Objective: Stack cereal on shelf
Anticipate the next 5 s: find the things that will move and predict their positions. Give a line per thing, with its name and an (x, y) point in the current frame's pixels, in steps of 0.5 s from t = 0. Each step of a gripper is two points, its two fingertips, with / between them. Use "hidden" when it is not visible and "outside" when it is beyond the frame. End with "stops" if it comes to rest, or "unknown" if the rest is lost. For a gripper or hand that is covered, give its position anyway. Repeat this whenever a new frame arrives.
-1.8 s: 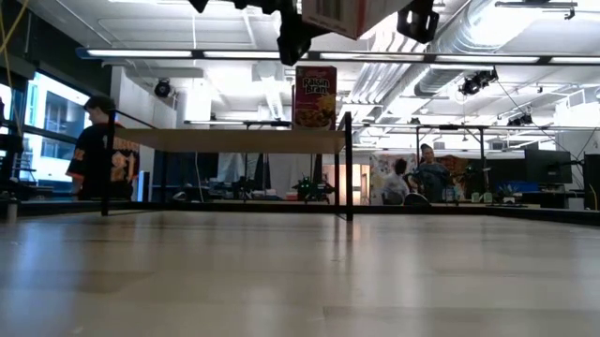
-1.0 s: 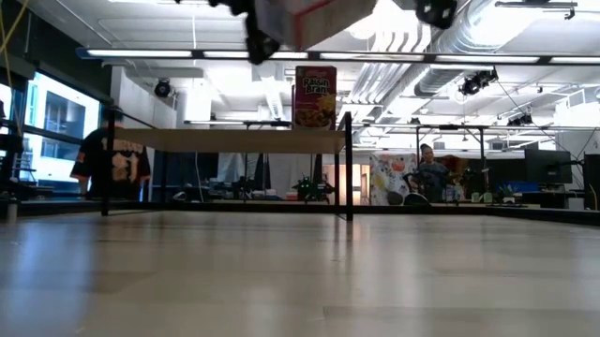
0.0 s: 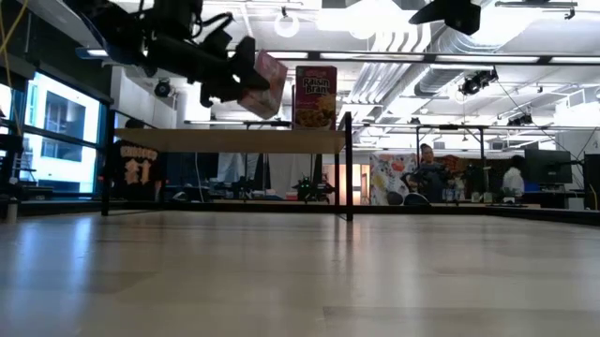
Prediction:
red Froot Loops cereal box: (262, 84) (262, 92) (262, 100) (262, 104) stops
robot's left gripper: (260, 93)/(269, 86) (258, 113)/(269, 108) (259, 116)/(271, 110) (256, 118)/(272, 110) (241, 104)/(257, 95) (231, 103)/(247, 92) (252, 86)/(253, 86) (258, 103)/(258, 103) (254, 109)/(254, 109) (242, 27)/(242, 27) outside
robot's right gripper: outside/(409, 22) outside/(408, 24) outside/(408, 25) outside/(408, 25) outside/(408, 25) outside/(408, 27) outside/(407, 29) outside/(407, 30) outside/(406, 31) (434, 6)/(440, 40) (446, 5)/(447, 40)

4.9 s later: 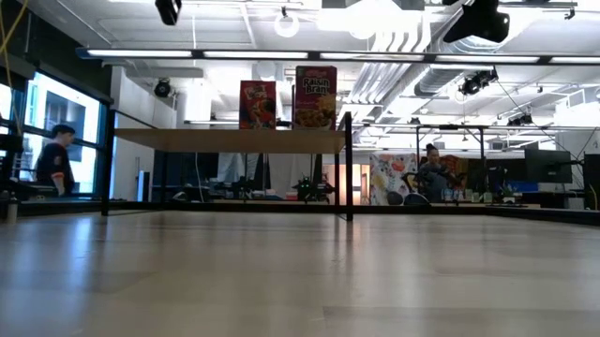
small yellow Pops cereal box: hidden hidden hidden hidden hidden hidden hidden hidden hidden (39, 30) (171, 35)
robot's left gripper: outside outside outside outside outside outside outside outside outside outside (177, 34)/(174, 32)
robot's right gripper: (445, 5)/(447, 40) outside/(453, 36) outside/(445, 29) outside/(440, 34) outside/(438, 34) (429, 0)/(438, 36) (430, 3)/(440, 38) (428, 5)/(439, 39) (428, 5)/(439, 39) (427, 7)/(438, 40) (423, 12)/(435, 44)

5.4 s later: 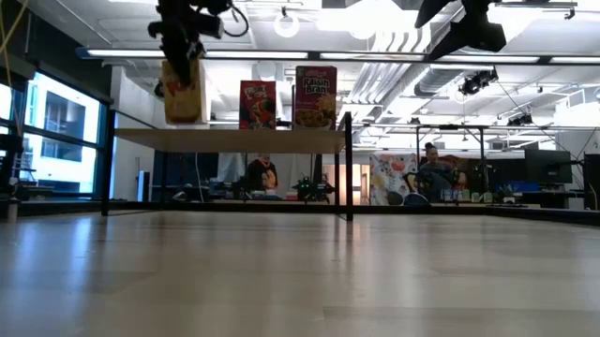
small yellow Pops cereal box: (186, 91) (186, 103) (189, 105) stops
robot's left gripper: (191, 86)/(187, 85) (192, 103)/(188, 103) (196, 102)/(191, 101) (193, 89)/(188, 88) (185, 57)/(181, 58) outside outside outside stops
robot's right gripper: (415, 29)/(431, 58) (414, 33)/(430, 62) (415, 32)/(430, 61) (415, 32)/(429, 61) (415, 32)/(429, 61) (431, 1)/(440, 38) outside/(451, 30) outside outside outside outside

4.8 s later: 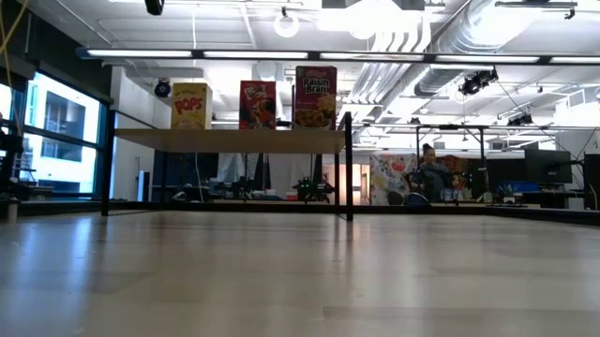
large yellow Pops cereal box: hidden hidden hidden hidden (347, 3) (327, 1) (312, 6) (273, 26) (219, 53) (183, 78) (177, 92)
robot's left gripper: outside outside outside outside outside outside outside (270, 17)/outside (203, 43)/(206, 30) (175, 83)/(185, 76) (172, 97)/(183, 92)
robot's right gripper: outside outside outside outside outside outside outside outside outside outside/(480, 2) outside/(475, 3)

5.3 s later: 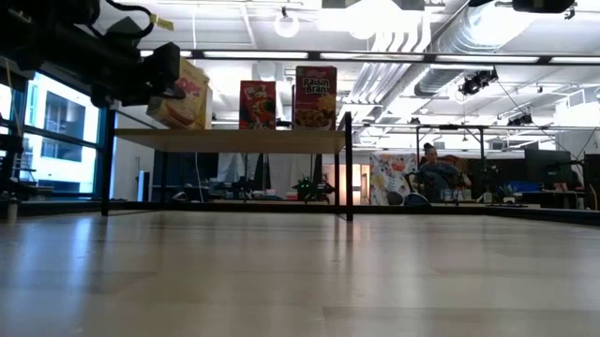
robot's left gripper: (173, 100)/(185, 95) (172, 100)/(191, 92) (167, 84)/(188, 75) (165, 60)/(185, 51) (165, 21)/(186, 12) outside outside (163, 39)/(163, 39) (182, 46)/(182, 46) (179, 56)/(179, 56) (171, 77)/(171, 77)

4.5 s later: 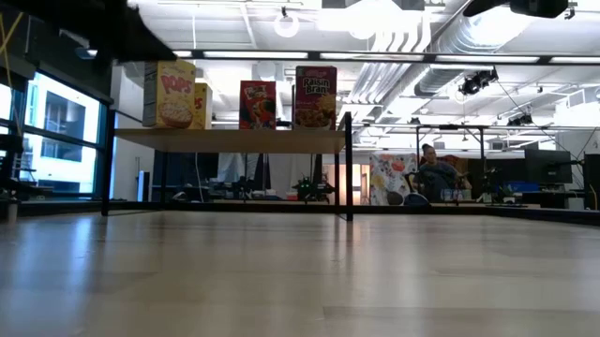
robot's left gripper: (179, 56)/(179, 56) (171, 77)/(171, 77) (166, 89)/(166, 89) (163, 97)/(163, 97) (162, 99)/(162, 99) (160, 102)/(160, 102) (166, 101)/(166, 101) (167, 97)/(167, 97) (169, 115)/(169, 115) (174, 115)/(174, 115) (181, 111)/(181, 111)

